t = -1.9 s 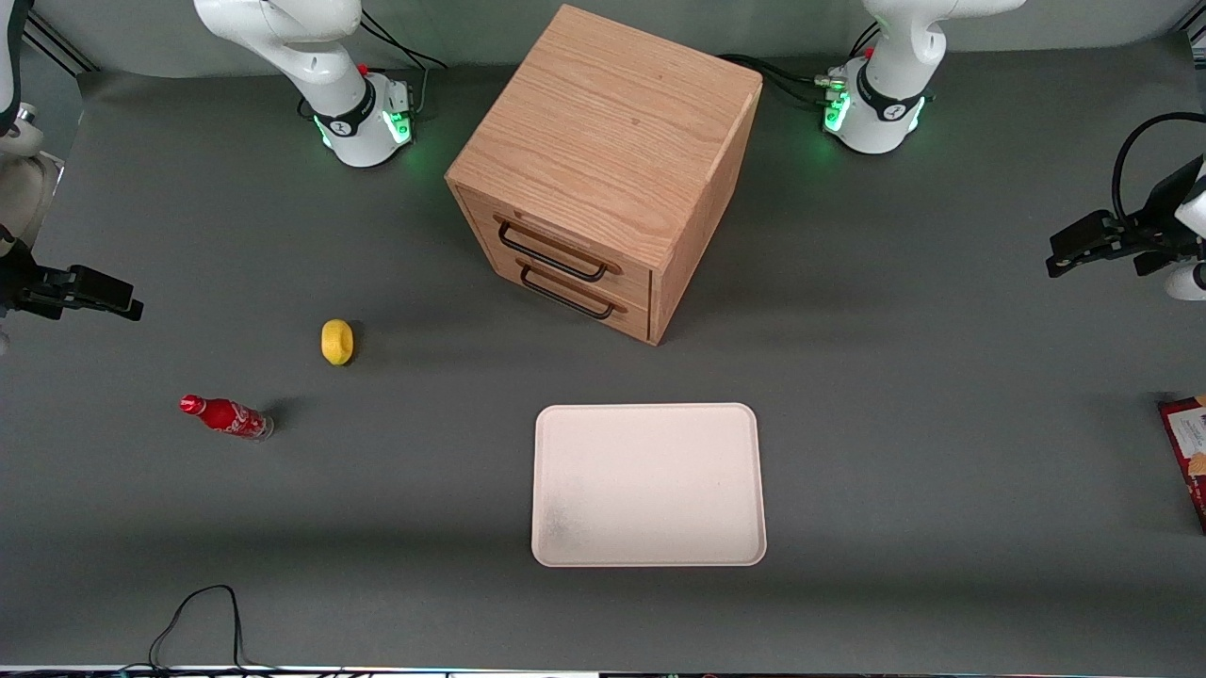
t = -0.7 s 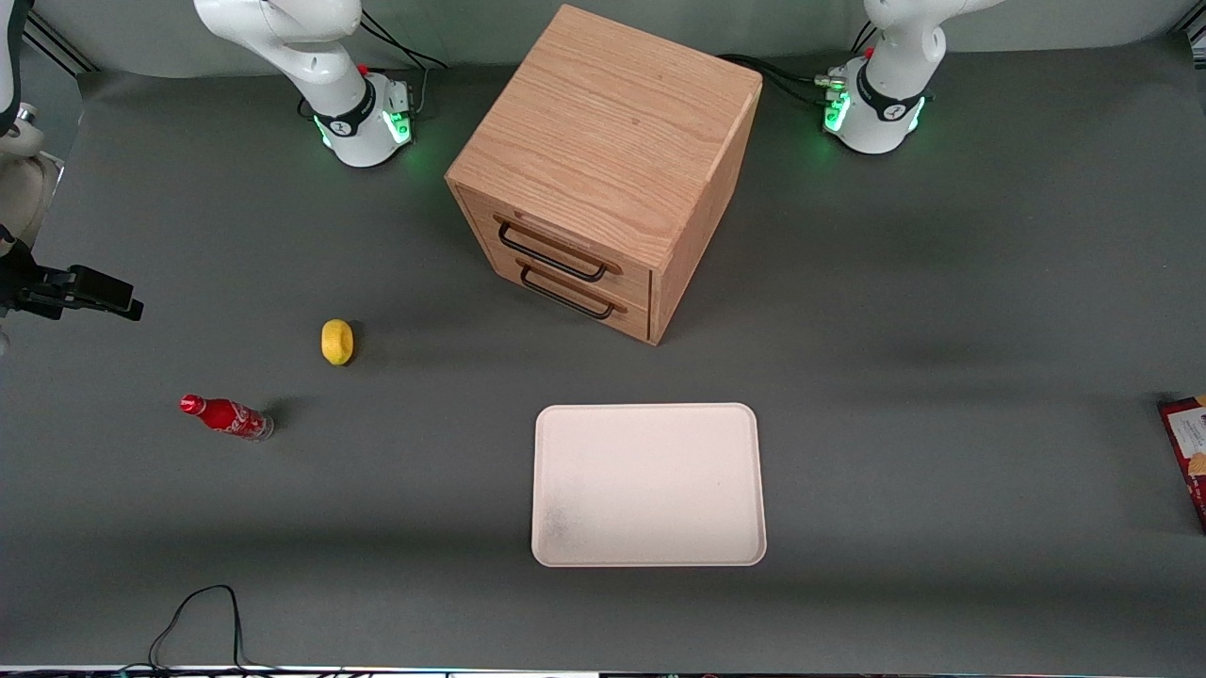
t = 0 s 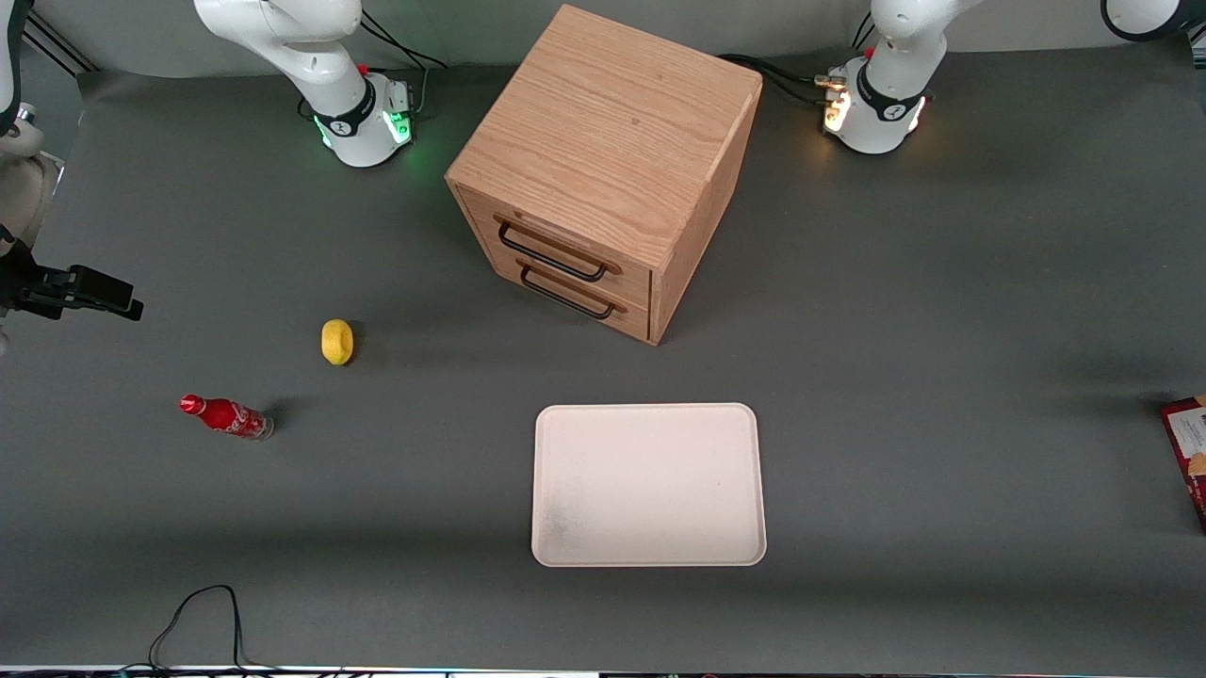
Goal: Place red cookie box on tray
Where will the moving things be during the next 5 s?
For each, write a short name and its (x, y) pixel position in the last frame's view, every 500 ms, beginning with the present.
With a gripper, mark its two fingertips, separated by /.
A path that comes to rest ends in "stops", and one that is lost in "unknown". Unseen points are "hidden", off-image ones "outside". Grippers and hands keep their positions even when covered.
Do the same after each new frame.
red cookie box: (1202, 463) (1202, 463) (1202, 463) (1202, 463) (1202, 463) (1202, 463) hidden hidden hidden hidden (1035, 411)
gripper: outside outside outside outside outside outside outside outside outside outside (1034, 413)/(1035, 414)

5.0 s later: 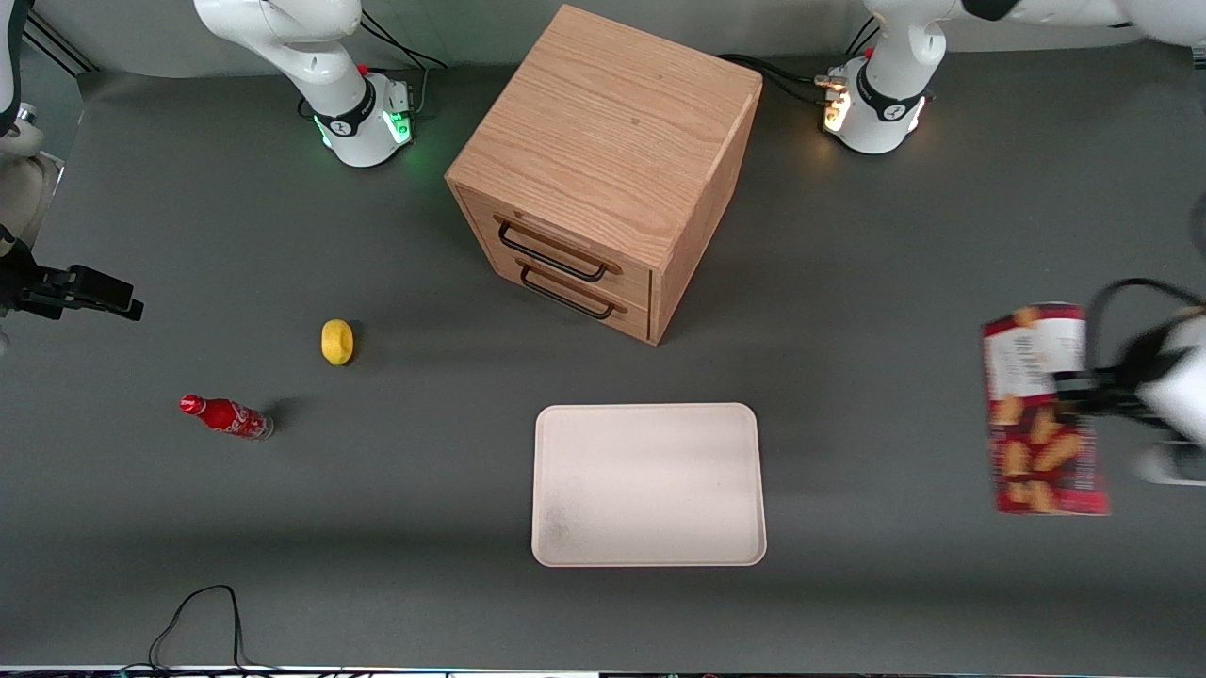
red cookie box: (1042, 411) (901, 418) (761, 425) (737, 457) (737, 467) stops
gripper: (1050, 414)/(1051, 414) (820, 409)/(821, 409) (746, 413)/(748, 413) (736, 463)/(737, 463) (741, 470)/(742, 470) (737, 470)/(745, 469) (717, 477)/(768, 468) (761, 445)/(828, 429) (806, 342)/(885, 323) (939, 340)/(1020, 325) (1012, 322)/(1092, 312)

